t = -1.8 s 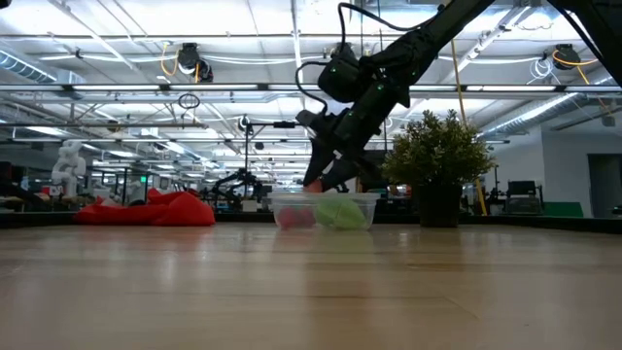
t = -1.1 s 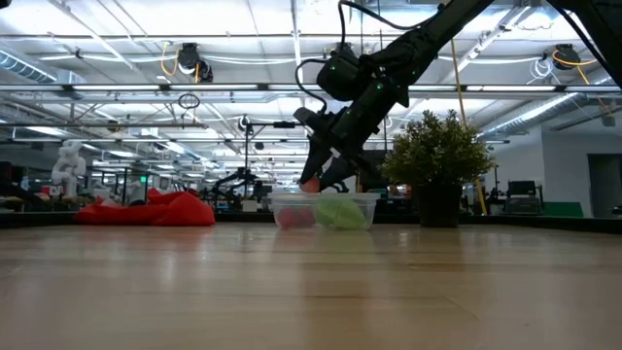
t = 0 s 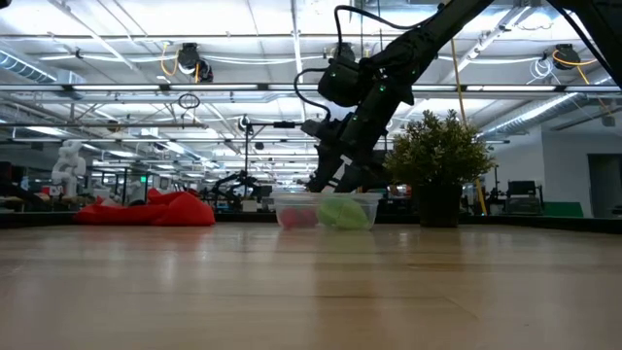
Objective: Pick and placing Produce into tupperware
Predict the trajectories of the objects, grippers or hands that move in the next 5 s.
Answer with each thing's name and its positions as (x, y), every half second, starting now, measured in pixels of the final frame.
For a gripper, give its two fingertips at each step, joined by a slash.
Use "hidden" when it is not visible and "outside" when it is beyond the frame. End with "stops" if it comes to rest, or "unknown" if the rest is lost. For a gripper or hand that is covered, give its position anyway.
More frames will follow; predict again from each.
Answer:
robot's left gripper: outside outside outside outside outside (62, 11)/outside outside outside outside outside outside
robot's right gripper: (317, 193)/(332, 201) (308, 186)/(322, 195) (305, 163)/(319, 174) (292, 69)/(307, 100) outside outside outside outside outside outside outside

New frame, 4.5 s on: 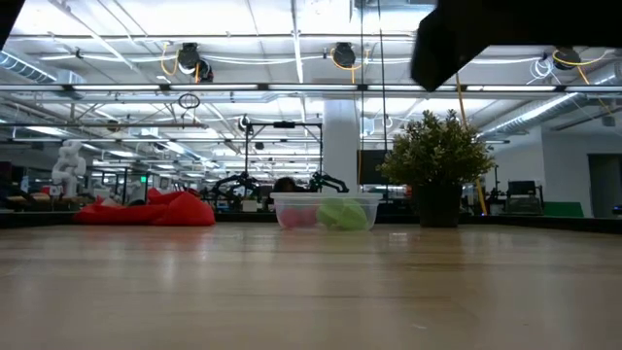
robot's left gripper: outside outside (292, 47)/(298, 20) outside outside outside outside outside outside outside outside

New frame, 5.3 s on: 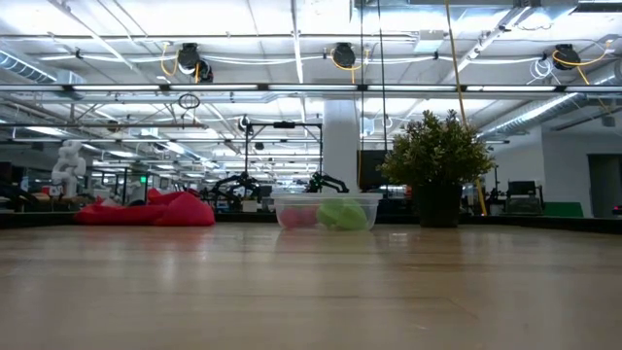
green toy cabbage: hidden hidden hidden hidden hidden hidden hidden hidden (615, 222) (611, 222) (600, 224)

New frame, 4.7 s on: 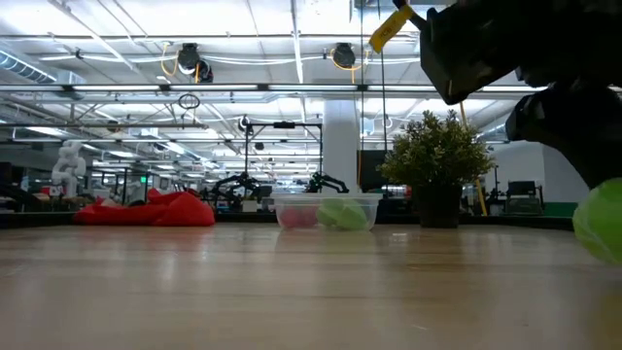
green toy cabbage: (608, 222) (595, 225) (581, 229) (554, 228) (548, 227) (510, 226) (478, 224) (474, 224) (470, 224) stops
robot's right gripper: outside outside outside/(609, 272) outside/(609, 274) outside/(601, 274) (611, 267)/(567, 250) (560, 225)/(530, 220) (526, 222)/(507, 218) (510, 221)/(494, 217) (520, 220)/(503, 215) outside/(590, 207)

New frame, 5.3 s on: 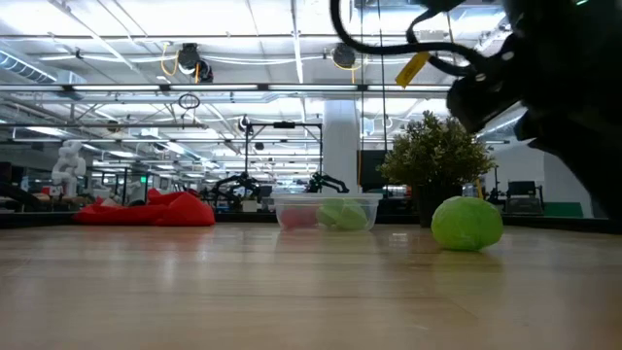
robot's right gripper: outside outside outside outside/(581, 70) outside outside outside outside outside/(508, 6) outside/(490, 3) outside

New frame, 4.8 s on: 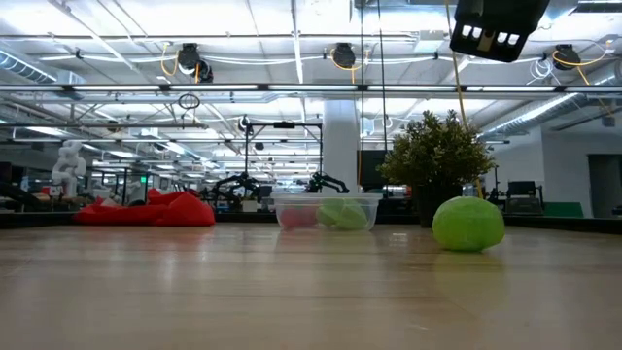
robot's right gripper: outside outside outside outside/(478, 26) outside outside outside outside outside (463, 21)/(440, 57) (444, 97)/(427, 118)

